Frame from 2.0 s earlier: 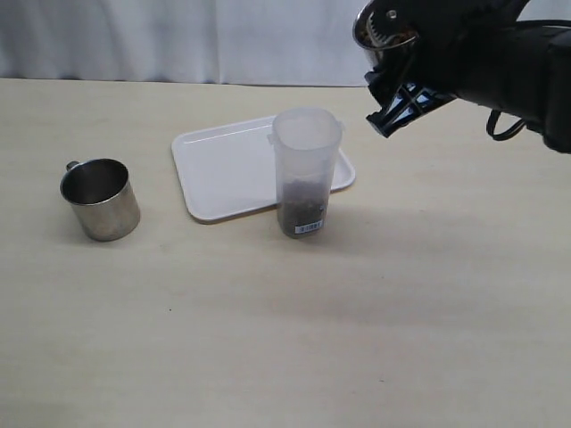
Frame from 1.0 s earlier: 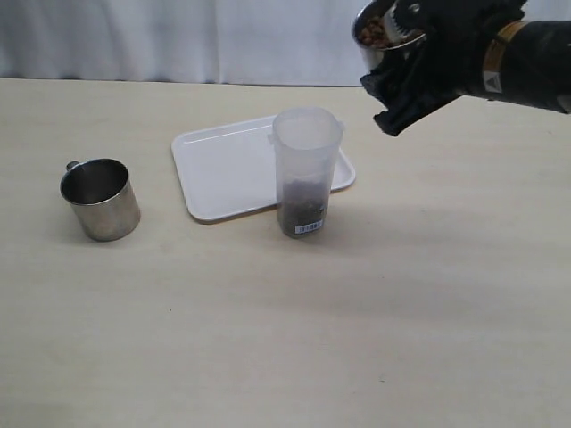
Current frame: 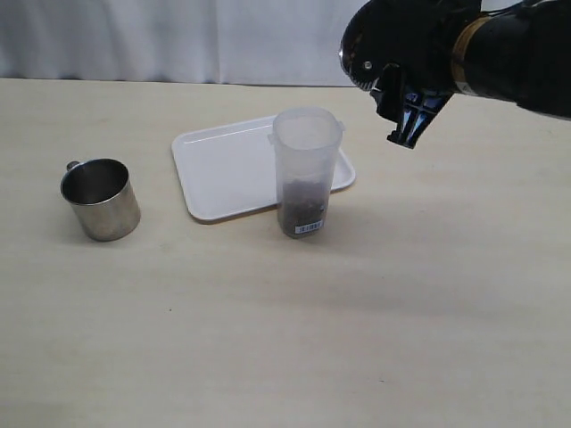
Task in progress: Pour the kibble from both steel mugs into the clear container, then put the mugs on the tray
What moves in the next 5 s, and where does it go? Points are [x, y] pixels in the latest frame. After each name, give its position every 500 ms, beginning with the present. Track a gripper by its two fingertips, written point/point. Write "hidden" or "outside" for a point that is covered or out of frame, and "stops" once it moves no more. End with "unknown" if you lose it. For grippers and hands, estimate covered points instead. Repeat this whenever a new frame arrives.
steel mug: [386, 51] [373, 64] [363, 65] [364, 64] [362, 65] [364, 66] [357, 67] [351, 68] [351, 67] [348, 66] [346, 66]
robot's right gripper: [376, 83]/[397, 25] [367, 101]/[381, 46] [360, 107]/[368, 51] [364, 103]/[369, 46] [364, 108]/[366, 53] [368, 108]/[370, 53] [355, 106]/[354, 50] [353, 108]/[351, 53] [354, 105]/[349, 50] [352, 102]/[344, 48] [351, 100]/[340, 46]

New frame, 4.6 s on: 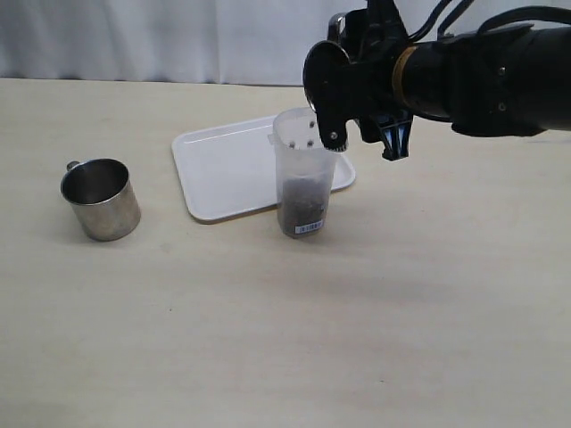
steel mug: [347, 66] [346, 65] [344, 68] [345, 69] [346, 68] [345, 61] [344, 54] [342, 50] stops
robot's right gripper: [351, 102]/[342, 48] [351, 99]/[340, 46] [351, 100]/[337, 47] [354, 101]/[338, 51] [355, 102]/[340, 51] [356, 87]/[343, 32] [356, 85]/[341, 31] [356, 82]/[339, 28] stops

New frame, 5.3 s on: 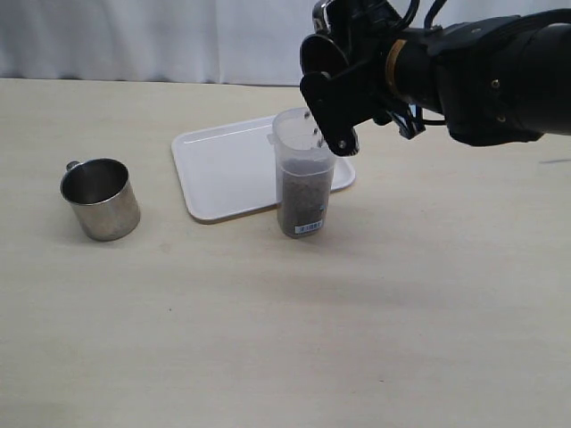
steel mug: [339, 48] [330, 35] [332, 34] [332, 35] [327, 33] [325, 30] [325, 31] [325, 33] [316, 37] stops
robot's right gripper: [357, 78]/[334, 27] [345, 65]/[323, 12] [350, 63]/[324, 12] [351, 61]/[323, 13] [347, 56]/[318, 8] [349, 51]/[314, 7] [350, 50]/[313, 8] [351, 48]/[312, 10] [335, 52]/[292, 18] [346, 45]/[301, 14] [350, 40]/[301, 17]

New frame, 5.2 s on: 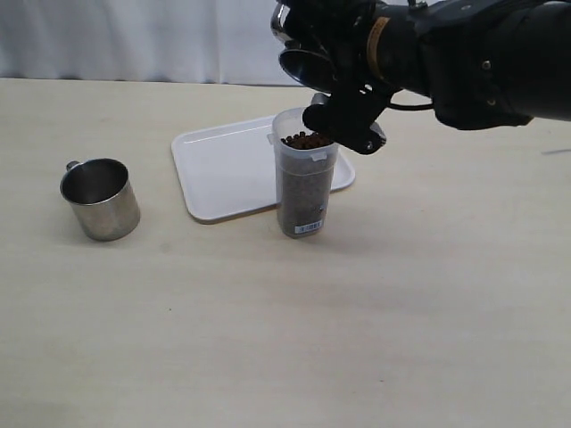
steel mug: [314, 41] [312, 41] [308, 37] [332, 43] hidden [396, 91] [386, 83] [345, 102] [322, 117] [308, 130] [307, 132]
robot's right gripper: [344, 45]/[297, 17] [340, 43]/[289, 24] [339, 33]/[289, 12] [333, 50]/outside [407, 47]/[452, 19] [364, 105]/[394, 98] [356, 99]/[384, 87] [319, 117]/[344, 99] [294, 136]/[317, 116] [284, 144]/[306, 124] [284, 149]/[306, 128]

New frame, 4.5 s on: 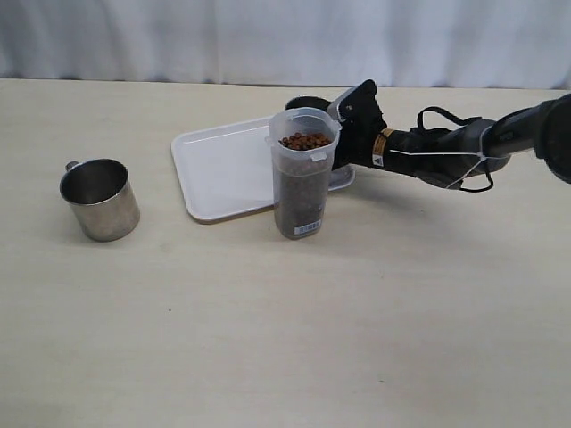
robot's right gripper: [284, 144]/[306, 124] [284, 149]/[306, 128] [283, 151]/[308, 127] [284, 149]/[310, 126] [292, 153]/[316, 130] [307, 155]/[329, 137] [336, 151]/[356, 140] [373, 126]/[386, 123] [374, 118]/[384, 126] [382, 129]/[383, 129] [425, 192]/[428, 193]

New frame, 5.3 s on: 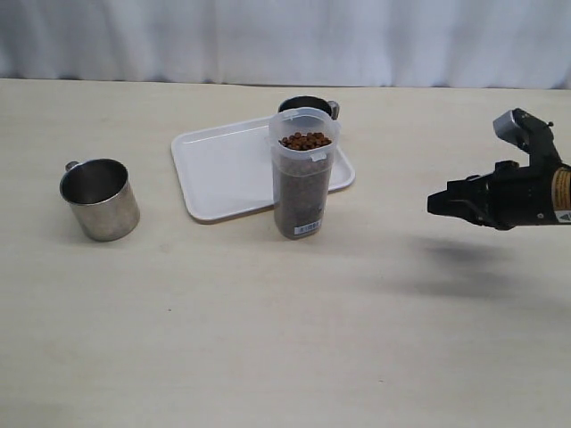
robot's right gripper: [425, 205]/[427, 205] [431, 205]/[433, 205] [527, 52]/[531, 52] outside outside outside outside outside outside outside outside

